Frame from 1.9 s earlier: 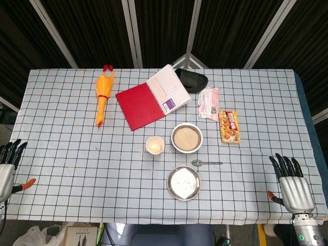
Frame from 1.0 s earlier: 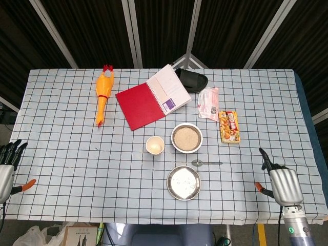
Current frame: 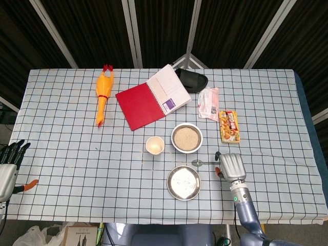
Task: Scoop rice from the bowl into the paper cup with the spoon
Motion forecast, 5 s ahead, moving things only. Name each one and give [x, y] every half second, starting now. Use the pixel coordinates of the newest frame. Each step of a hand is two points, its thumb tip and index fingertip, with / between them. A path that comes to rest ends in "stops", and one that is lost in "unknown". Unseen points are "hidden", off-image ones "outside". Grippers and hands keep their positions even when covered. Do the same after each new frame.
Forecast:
metal spoon: [206, 163] [206, 163] [206, 163] [206, 163] [206, 163] [206, 159] [213, 144] [205, 131] [198, 132] [201, 131] [201, 135]
right robot hand: [216, 168]/[216, 159] [218, 166]/[218, 158] [217, 165]/[218, 159] [216, 165]/[216, 161] [216, 164]/[217, 161] [217, 161]/[217, 157] [223, 146]/[223, 142] [214, 132]/[213, 127] [206, 132]/[202, 127] [207, 132]/[201, 127] [207, 135]/[202, 131]

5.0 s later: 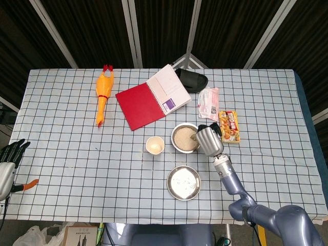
metal spoon: [201, 135] [198, 137] [200, 135] [201, 136] [200, 137] [195, 133] [175, 136] [169, 141] [168, 141] [166, 141] [164, 141]
right robot hand: [207, 135]/[202, 131] [204, 137]/[199, 132] [207, 137]/[206, 131] [209, 138]/[209, 133] [210, 139]/[210, 134] [206, 134]/[206, 130] [186, 137]/[184, 132] [178, 142]/[176, 136] [176, 141]/[173, 136] [172, 141]/[167, 136] [168, 141]/[163, 138]

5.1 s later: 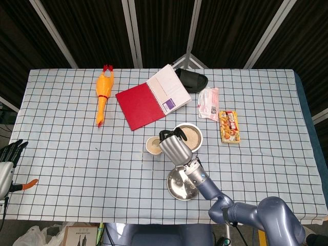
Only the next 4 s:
metal spoon: [163, 141] [164, 140] [166, 138] [179, 140] [194, 158] [193, 180] [192, 181] stops
right robot hand: [168, 141]/[162, 138] [168, 141]/[162, 137] [172, 139]/[167, 135] [188, 141]/[185, 136] [204, 158]/[202, 153] [203, 179]/[202, 173] [202, 177]/[200, 166] [218, 177]/[213, 156] [251, 180]/[247, 148]

